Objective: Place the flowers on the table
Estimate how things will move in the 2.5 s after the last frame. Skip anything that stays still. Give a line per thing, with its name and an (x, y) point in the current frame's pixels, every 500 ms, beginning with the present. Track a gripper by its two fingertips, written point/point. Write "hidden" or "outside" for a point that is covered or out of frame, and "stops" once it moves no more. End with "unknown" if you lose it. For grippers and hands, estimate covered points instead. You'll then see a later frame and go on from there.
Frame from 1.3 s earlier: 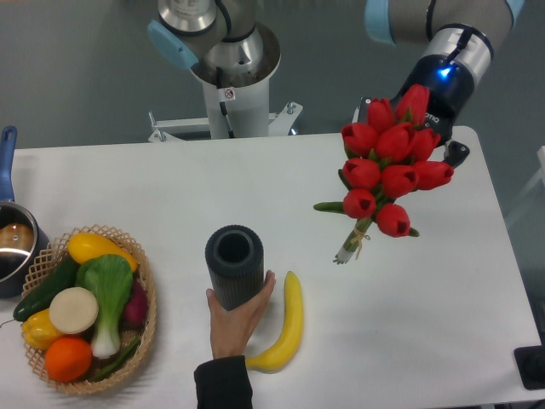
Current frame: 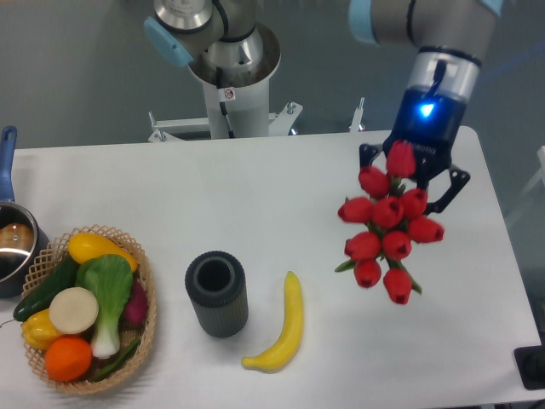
red tulip bouquet: (390, 223) (398, 224) (399, 225) (392, 232) (379, 252) (366, 268)
gripper: (408, 238)/(376, 227) (412, 238)/(381, 230) (431, 207)/(403, 203) (408, 217)/(381, 214) (390, 237)/(365, 234) (389, 248)/(357, 243)

